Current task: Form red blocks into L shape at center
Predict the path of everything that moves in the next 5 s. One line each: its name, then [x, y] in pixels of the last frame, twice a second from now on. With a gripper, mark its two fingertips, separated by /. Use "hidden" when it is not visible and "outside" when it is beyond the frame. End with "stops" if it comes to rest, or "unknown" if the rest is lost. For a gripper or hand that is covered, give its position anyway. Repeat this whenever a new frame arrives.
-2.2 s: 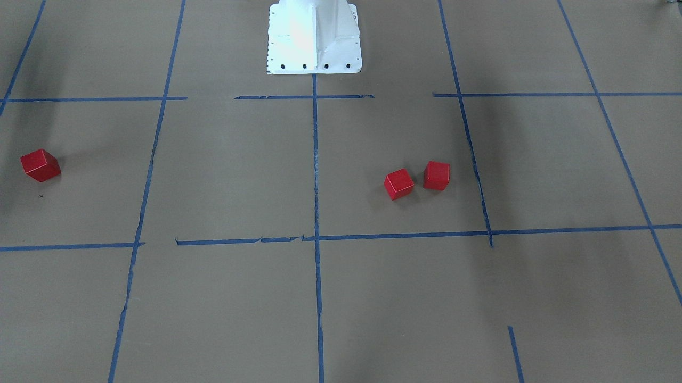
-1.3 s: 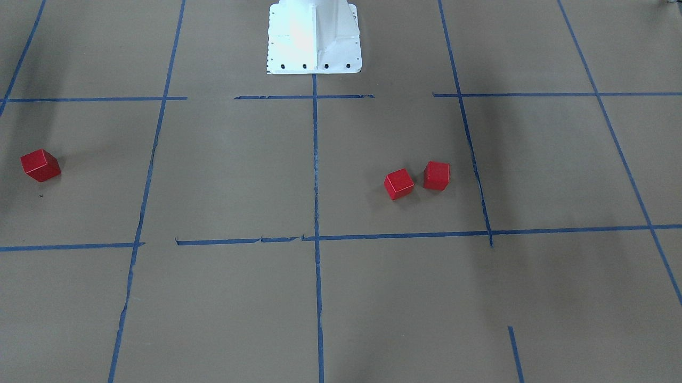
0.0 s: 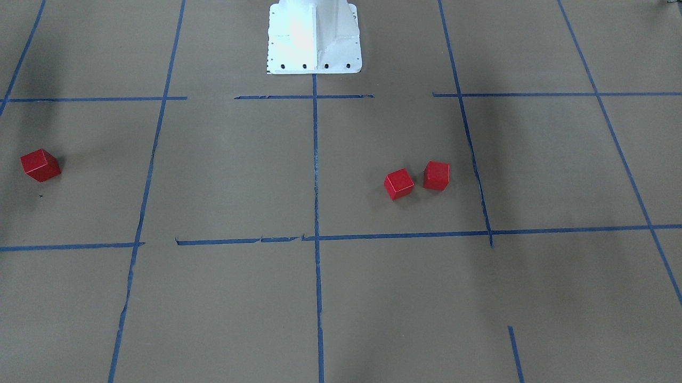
red cube: [41, 165] [41, 165] [41, 165] [41, 165] [41, 165] [59, 164] [124, 155] [267, 131] [303, 134] [315, 136] [316, 138]
robot's left gripper: outside outside outside outside outside outside outside outside outside/[681, 125] stops
robot's right gripper: outside [23, 151]/outside [39, 158]/outside [41, 161]/outside [38, 166]/[11, 178] [65, 163]/[41, 174] [178, 150]/[157, 159] [274, 128]/[253, 134] [320, 132]/[299, 135] [328, 138]/[307, 139] [327, 140]/[307, 140]

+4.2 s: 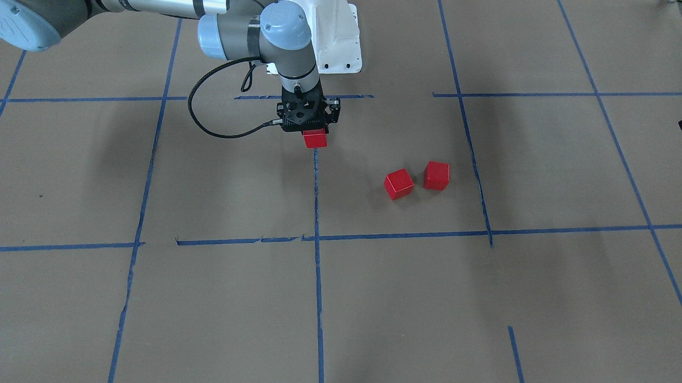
robot's left gripper: outside/[681, 125] outside/[681, 126] outside/[681, 126] outside/[680, 126] outside/[680, 126] outside/[679, 126] [678, 136]/[641, 131] [576, 143]/[542, 145] [452, 143]/[420, 154] [420, 161]/[390, 177] [419, 169]/[389, 184]
robot's right gripper: [324, 135]/[303, 137] [328, 139]/[308, 140] [326, 140]/[306, 141] [325, 140]/[305, 141] [328, 140]/[300, 141] [335, 137]/[300, 139] [327, 129]/[290, 131] [283, 131]/[240, 134] [212, 147]/[167, 154] [187, 146]/[142, 154] [187, 144]/[141, 153]

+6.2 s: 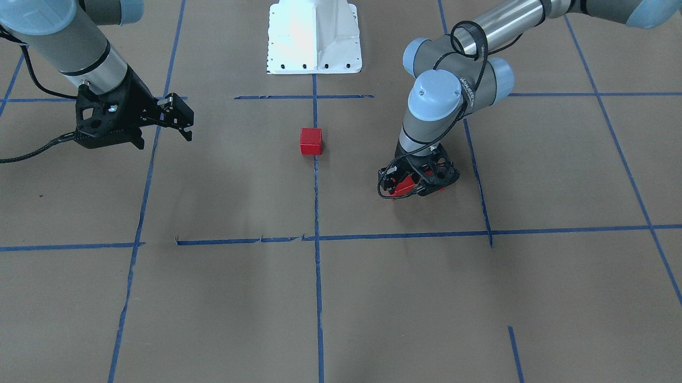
red cube: [402, 184] [374, 185] [346, 186] hidden hidden hidden hidden hidden [313, 153] stops
robot's left gripper: [414, 180]/[391, 190] [402, 181]/[383, 188] [368, 181]/[347, 186] [334, 183]/[312, 186] [323, 169]/[301, 172] [324, 166]/[303, 168] [325, 166]/[304, 168] [323, 161]/[302, 163] [325, 155]/[305, 156] [328, 150]/[298, 152] [326, 143]/[290, 144]
robot's right gripper: [188, 141]/[142, 150] [187, 140]/[141, 148] [182, 137]/[136, 145] [178, 137]/[132, 145] stops

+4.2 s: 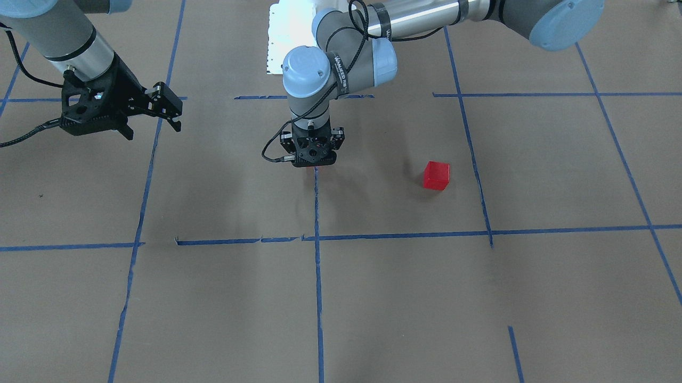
red cube: [437, 176] [437, 176] [437, 176] [437, 176] [437, 176] [437, 176] [436, 176] [435, 176] [427, 174] [420, 173] [387, 159]
robot's left gripper: [325, 154]/[305, 155] [329, 148]/[294, 150] [334, 145]/[297, 146] [404, 161]/[365, 157] [448, 172]/[411, 168] [453, 175]/[417, 172] [452, 174]/[416, 171] [452, 177]/[417, 174] [445, 178]/[421, 176] [428, 174]/[407, 174] [386, 157]/[369, 166]

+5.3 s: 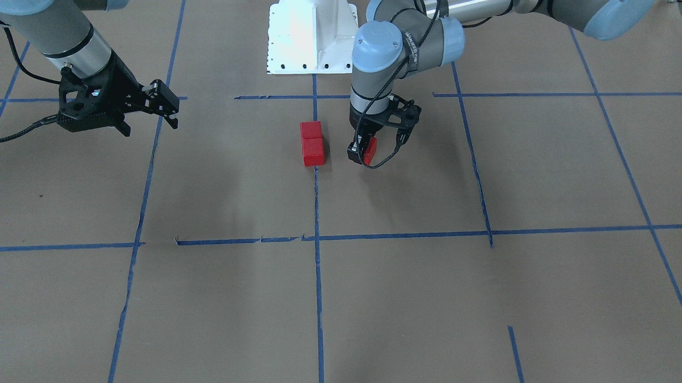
red cube: [365, 150] [356, 143] [345, 139] [337, 139] [335, 142] [334, 145] stops
robot's left gripper: [368, 145]/[360, 161] [354, 135]/[354, 152] [339, 132]/[339, 148] [338, 134]/[339, 150] [336, 136]/[337, 153] [335, 140]/[336, 156] [335, 141]/[336, 158] [335, 143]/[337, 159] [335, 138]/[336, 162] [329, 133]/[330, 161] [337, 116]/[335, 145]

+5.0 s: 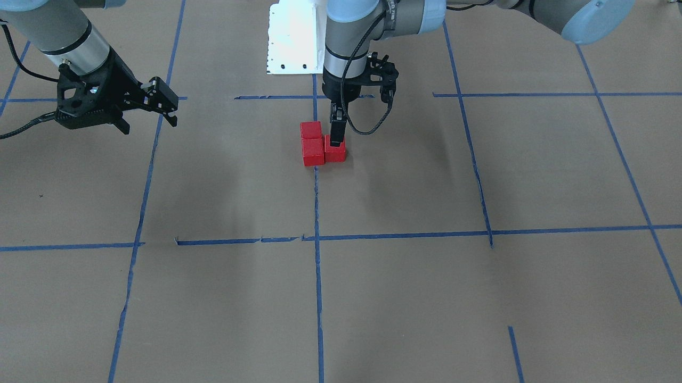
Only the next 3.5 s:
robot's left gripper: [337, 116]/[335, 145] [390, 104]/[376, 130] [478, 112]/[449, 130] [611, 107]/[572, 116] outside/[675, 100] outside stops
robot's right gripper: [172, 127]/[126, 135] [125, 131]/[76, 138] [27, 133]/outside outside outside outside stops

